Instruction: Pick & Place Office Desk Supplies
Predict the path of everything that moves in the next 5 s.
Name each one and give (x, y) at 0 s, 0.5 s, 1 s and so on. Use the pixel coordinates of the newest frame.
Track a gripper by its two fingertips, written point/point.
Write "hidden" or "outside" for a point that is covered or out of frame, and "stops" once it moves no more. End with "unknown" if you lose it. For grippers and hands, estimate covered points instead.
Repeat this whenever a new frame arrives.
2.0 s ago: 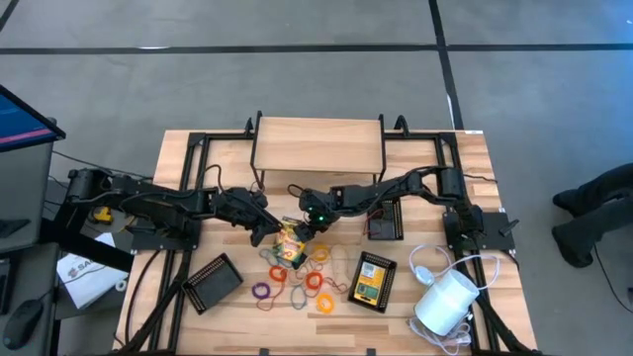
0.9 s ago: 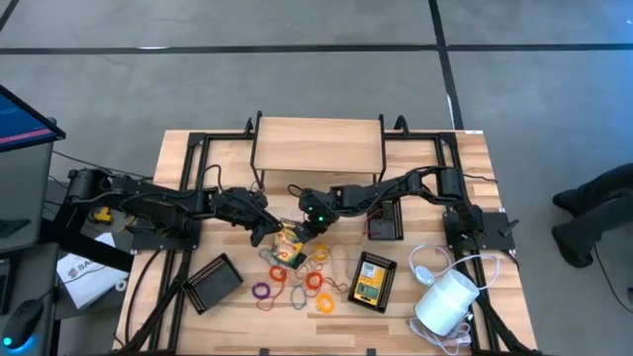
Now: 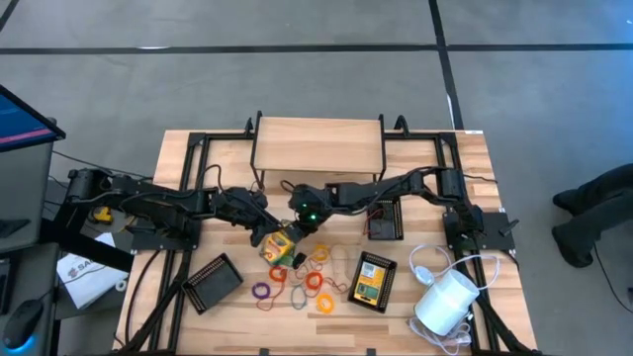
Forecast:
yellow crayon box: (277, 247) (278, 244) (281, 234) (290, 216) (313, 230) (336, 243) (355, 255) (367, 266) (378, 276) stops
robot's left gripper: (279, 224)/(281, 229) (286, 219)/(287, 225) (282, 205)/(282, 211) (278, 201)/(279, 208) (278, 199)/(279, 205) (278, 198)/(279, 205) (278, 197)/(279, 204) (280, 202)/(282, 209) stops
robot's right gripper: (290, 238)/(290, 238) (291, 235)/(291, 235) (290, 230)/(290, 230) (306, 204)/(306, 204) (336, 207)/(336, 207) (350, 237)/(350, 237) (370, 262)/(370, 262) (381, 279)/(381, 279) (390, 280)/(390, 280) (395, 282)/(395, 282) (389, 282)/(389, 282)

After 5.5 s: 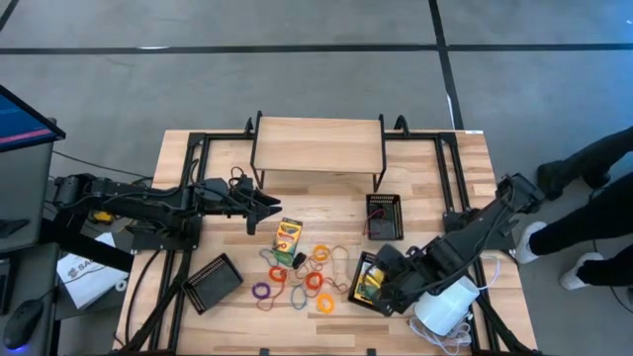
yellow crayon box: (375, 282) (372, 286) (370, 290) (368, 289) (367, 288) stops
robot's right gripper: (384, 286)/(384, 286) (379, 295)/(379, 295) (380, 299)/(380, 299) (379, 298)/(379, 298) (375, 292)/(375, 292) (375, 292)/(375, 292) (378, 292)/(378, 292) (383, 281)/(383, 281) (381, 288)/(381, 288) (383, 285)/(383, 285) (383, 279)/(383, 279)

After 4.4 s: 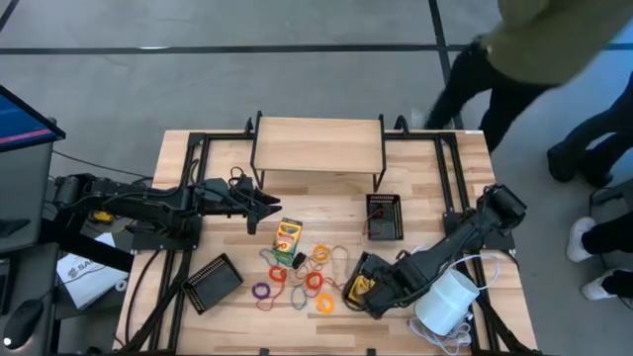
robot's left gripper: (281, 200)/(282, 207) (281, 199)/(282, 205) (281, 199)/(282, 205) (278, 203)/(280, 209) (279, 220)/(283, 224) (277, 239)/(284, 240) (270, 238)/(279, 239) (272, 237)/(281, 239) (279, 238)/(287, 240) stops
robot's right gripper: (383, 285)/(383, 285) (384, 280)/(384, 280) (381, 280)/(382, 279) (385, 280)/(388, 276) (378, 265)/(382, 260) (342, 237)/(346, 233) (326, 222)/(330, 219) stops

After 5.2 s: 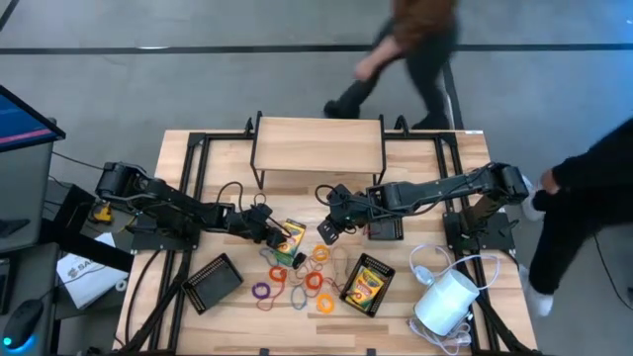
yellow crayon box: (290, 239) (290, 239) (290, 239) (293, 239) (295, 240) (298, 240) (301, 238) (304, 229) (311, 223) (317, 227) (318, 232)
robot's left gripper: (279, 238)/(287, 241) (280, 238)/(287, 241) (280, 238)/(286, 241) (283, 238)/(287, 240) (286, 239)/(287, 239) (288, 238)/(289, 239) (291, 237)/(292, 237) (294, 227)/(295, 227) (303, 221)/(303, 221) (309, 221)/(309, 221) (307, 229)/(307, 229)
robot's right gripper: (324, 222)/(327, 219) (324, 222)/(327, 219) (324, 222)/(327, 219) (324, 222)/(327, 219) (324, 222)/(327, 219) (324, 221)/(328, 218) (326, 217)/(331, 214) (329, 211)/(333, 209) (332, 205)/(336, 202) (346, 188)/(350, 185) (357, 186)/(362, 184)

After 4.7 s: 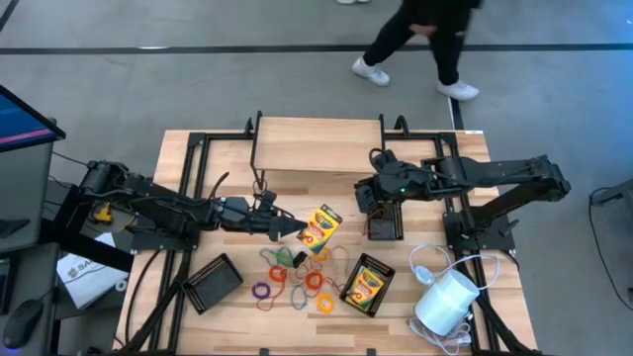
yellow crayon box: (319, 228) (318, 234) (332, 251) (336, 268) (334, 274) stops
robot's left gripper: (308, 225)/(308, 226) (306, 229)/(306, 229) (318, 242)/(318, 242) (339, 259)/(339, 259) (341, 253)/(341, 253) (338, 260)/(338, 263) (325, 256)/(325, 270) (328, 253)/(327, 266) (338, 263)/(336, 278) (335, 262)/(332, 276) (333, 258)/(331, 271)
robot's right gripper: (355, 185)/(359, 183) (357, 187)/(361, 184) (359, 188)/(363, 185) (373, 190)/(378, 187) stops

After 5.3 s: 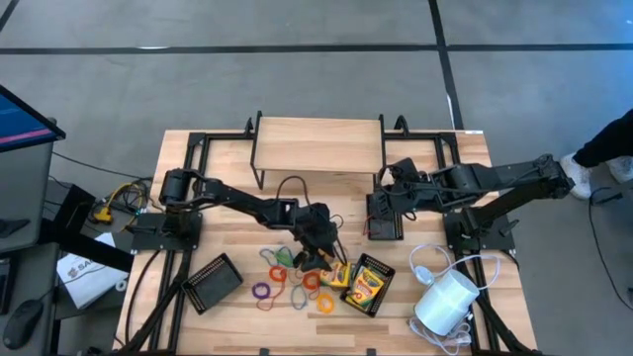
robot's left gripper: (335, 258)/(332, 271) (340, 264)/(337, 276) (340, 265)/(336, 277) (340, 264)/(336, 276) (340, 267)/(336, 279) (339, 275)/(335, 287) (339, 276)/(335, 286) (338, 278)/(335, 285) (339, 276)/(337, 281) stops

